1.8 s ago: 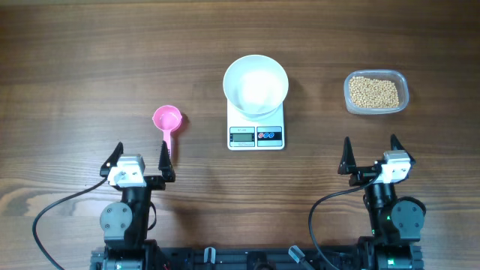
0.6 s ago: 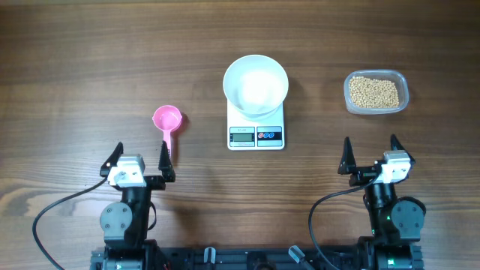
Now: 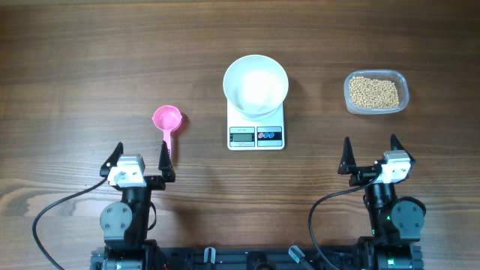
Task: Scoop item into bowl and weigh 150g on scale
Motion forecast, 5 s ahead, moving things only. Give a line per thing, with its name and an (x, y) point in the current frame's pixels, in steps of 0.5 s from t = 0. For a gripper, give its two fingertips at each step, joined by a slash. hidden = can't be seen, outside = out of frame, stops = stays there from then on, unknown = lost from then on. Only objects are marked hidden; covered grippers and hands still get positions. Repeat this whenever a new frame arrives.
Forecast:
robot's left gripper: (123, 144)/(164, 143) (132, 141)/(172, 145) (118, 129)/(166, 137) (108, 118)/(161, 133) (126, 134)/(168, 125) (110, 138)/(148, 117) (125, 146)/(156, 127) (142, 149)/(167, 134) (155, 148)/(176, 135) (165, 149)/(181, 137) (168, 142)/(178, 135)

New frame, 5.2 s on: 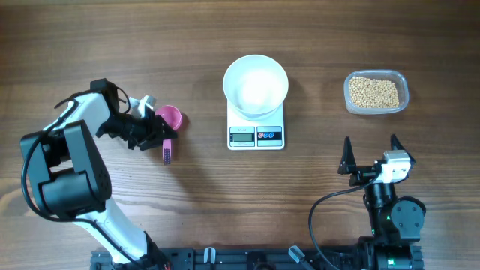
pink measuring scoop: (167, 126) (167, 126) (166, 120) (173, 100) (174, 85) (173, 79) (190, 56) (211, 28) (239, 17) (257, 15) (270, 20)
robot's left gripper: (169, 141)/(177, 136) (170, 140)/(175, 137) (177, 135)/(177, 135) (184, 106)/(184, 106) (187, 96)/(187, 96) (187, 95)/(187, 95) (178, 74)/(178, 74) (207, 34)/(207, 34) (259, 29)/(259, 29) (279, 30)/(279, 30) (287, 32)/(287, 32)
robot's right gripper: (348, 138)/(390, 136) (348, 138)/(390, 136) (348, 138)/(390, 136) (348, 138)/(390, 136) (343, 137)/(375, 132) (368, 131)/(389, 117) (335, 75)/(339, 74) (318, 60)/(317, 75) (298, 60)/(296, 74) (293, 46)/(287, 64) (294, 47)/(290, 58)

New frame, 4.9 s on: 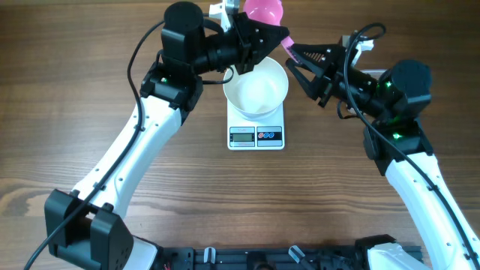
pink measuring scoop: (269, 19) (271, 25) (271, 26) (271, 26) (271, 26) (271, 26) (274, 25) (290, 24) (323, 33) (383, 57) (379, 69)
robot's left gripper: (287, 33)/(287, 33) (290, 36)/(290, 36) (290, 36)/(290, 36) (290, 36)/(290, 36) (290, 36)/(290, 36) (290, 36)/(290, 36) (290, 36)/(291, 35) (281, 47)/(295, 21) (255, 59)/(273, 36) (201, 81)/(236, 72) (209, 116)/(237, 113)
robot's right gripper: (293, 48)/(288, 60) (295, 46)/(292, 53) (294, 47)/(293, 52) (294, 47)/(293, 51) (295, 46)/(293, 51) (294, 47)/(293, 50) (293, 49)/(293, 49) (296, 50)/(296, 50) (334, 45)/(334, 46) (383, 76)/(384, 76) (383, 83)/(383, 83)

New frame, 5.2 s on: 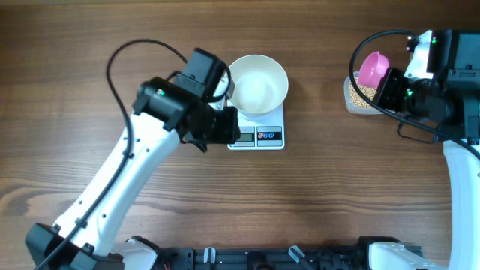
pink measuring scoop: (377, 73) (380, 73) (388, 70) (395, 68) (400, 66) stops
robot's left gripper: (227, 133)/(240, 133) (256, 135)/(256, 135) (256, 130)/(256, 130) (262, 135)/(262, 135) stops
robot's right gripper: (380, 89)/(381, 89) (384, 89)/(385, 89) (393, 91)/(393, 91) (397, 82)/(397, 82) stops

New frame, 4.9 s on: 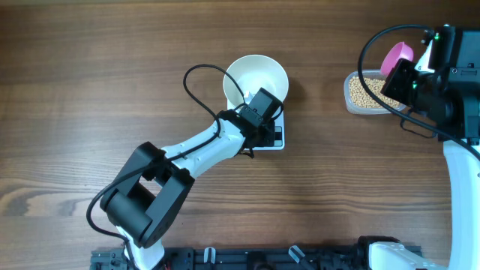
pink measuring scoop: (401, 63) (401, 63) (401, 63) (400, 63) (397, 66) (390, 67) (382, 67) (385, 69) (386, 71) stops
robot's left gripper: (263, 135)/(263, 135) (262, 136)/(262, 136) (262, 135)/(262, 135) (262, 135)/(262, 135) (261, 132)/(261, 132) (169, 84)/(186, 77) (87, 127)/(116, 95) (91, 128)/(119, 98) stops

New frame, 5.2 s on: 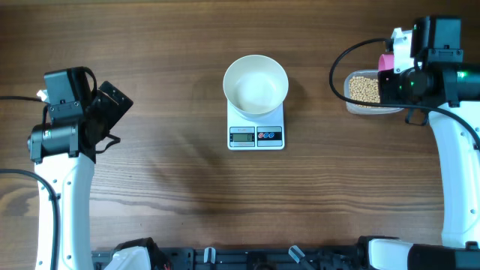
pink measuring scoop: (390, 73) (390, 73) (389, 66) (388, 59) (388, 63) (387, 68) (385, 78) (382, 88) (381, 92) stops
robot's right gripper: (394, 86)/(394, 86) (394, 87)/(394, 87) (394, 82)/(395, 82) (392, 72)/(392, 72) (382, 80)/(383, 80) (401, 84)/(401, 84) (389, 100)/(389, 100) (383, 101)/(383, 100) (375, 105)/(375, 105) stops

